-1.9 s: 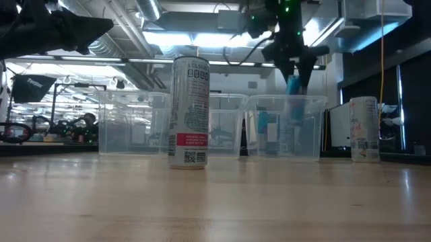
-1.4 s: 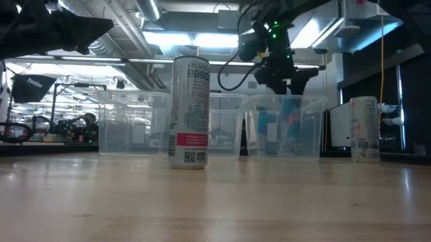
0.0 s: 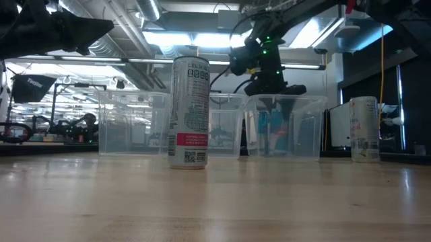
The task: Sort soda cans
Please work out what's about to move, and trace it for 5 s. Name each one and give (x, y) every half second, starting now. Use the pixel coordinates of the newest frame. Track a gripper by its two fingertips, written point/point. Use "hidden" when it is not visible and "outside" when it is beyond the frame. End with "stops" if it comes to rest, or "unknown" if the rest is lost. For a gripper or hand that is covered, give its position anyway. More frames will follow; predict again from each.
robot's left gripper: (113, 26)/(112, 25) (113, 26)/(112, 25) (114, 29)/(113, 28) (116, 26)/(112, 17) (146, 2)/outside outside outside outside outside outside outside
robot's right gripper: (287, 121)/(275, 119) (293, 111)/(275, 108) (275, 72)/(255, 67) (239, 51)/(218, 38) (245, 45)/(223, 33) (261, 71)/(235, 57) (295, 91)/(269, 71) (297, 87)/(273, 62) (293, 85)/(271, 59) (291, 87)/(270, 61) (291, 89)/(269, 62)

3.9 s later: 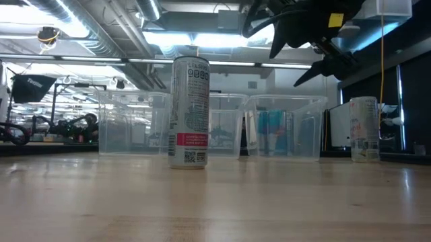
blue and silver Red Bull can: hidden hidden hidden hidden hidden hidden hidden hidden hidden (89, 56) (85, 86)
robot's left gripper: outside outside outside outside outside outside outside outside outside (85, 12)/outside (95, 67)/(73, 52)
robot's right gripper: (294, 85)/(272, 59) (292, 86)/(270, 60) (291, 89)/(269, 62) (291, 89)/(269, 62) (291, 89)/(269, 63) (291, 89)/(269, 63) (291, 89)/(269, 63) (292, 90)/(269, 63) (297, 92)/(273, 67) (301, 91)/(276, 66) (306, 92)/(280, 66)

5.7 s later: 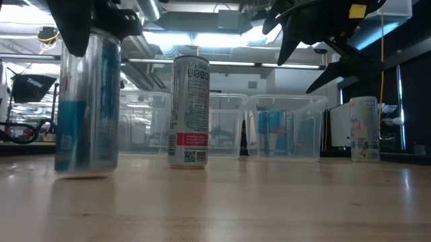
blue and silver Red Bull can: (88, 103) (86, 106) (86, 106) (86, 106) (86, 106) (86, 106) (85, 106) (83, 106) (82, 105) (80, 79) (104, 35)
robot's left gripper: (106, 75)/(79, 57) (98, 43)/(65, 14) outside (85, 2)/outside (88, 21)/(74, 15) stops
robot's right gripper: (306, 92)/(280, 66) (307, 93)/(280, 67) (311, 100)/(280, 76) (246, 31)/(216, 10) (149, 8)/outside (88, 8)/outside (89, 53)/(87, 44) (86, 70)/(87, 60) (68, 70)/(69, 61) (59, 50)/(54, 42) outside

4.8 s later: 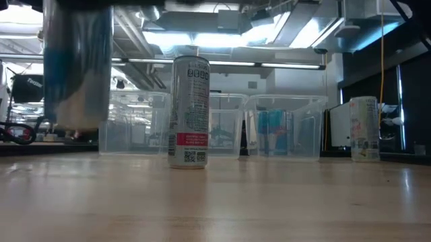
blue and silver Red Bull can: (77, 54) (143, 8) (238, 4) (273, 27) (274, 56) (268, 83) (263, 92) (264, 97) (267, 109) (265, 112) (268, 99)
robot's right gripper: outside outside outside (263, 23)/(254, 16) (269, 52)/(259, 46) (255, 78)/(251, 72) (250, 86)/(248, 79) (247, 76)/(244, 71) (253, 99)/(249, 93) (251, 101)/(249, 95) (254, 86)/(253, 80)

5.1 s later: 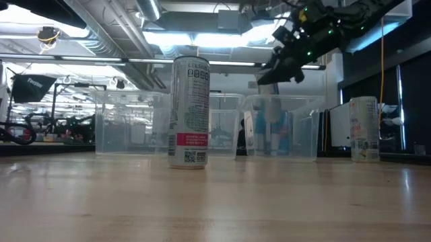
blue and silver Red Bull can: (269, 96) (278, 103) (286, 110) (289, 117) (282, 110) (277, 114) (272, 121) (268, 128) (267, 130) stops
robot's left gripper: (87, 24)/(72, 18) (87, 24)/(72, 17) (89, 21)/(76, 15) (89, 21)/(77, 14) (90, 20)/(78, 14) (91, 17)/(80, 12) stops
robot's right gripper: (257, 82)/(255, 77) (268, 86)/(265, 81) (273, 94)/(273, 91) (278, 101)/(277, 99) (268, 87)/(269, 85) (258, 84)/(259, 84) (255, 107)/(256, 106) (254, 114)/(255, 112) (255, 116)/(256, 112) (255, 88)/(256, 86) (266, 29)/(266, 28)

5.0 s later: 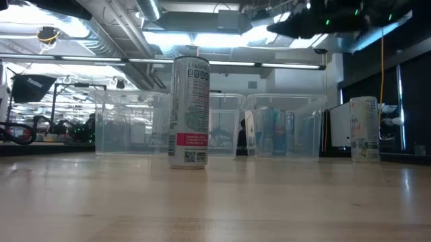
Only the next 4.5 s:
robot's right gripper: (266, 29)/(266, 28) (280, 12)/(274, 6) (287, 6)/(270, 1) outside outside outside outside outside outside outside

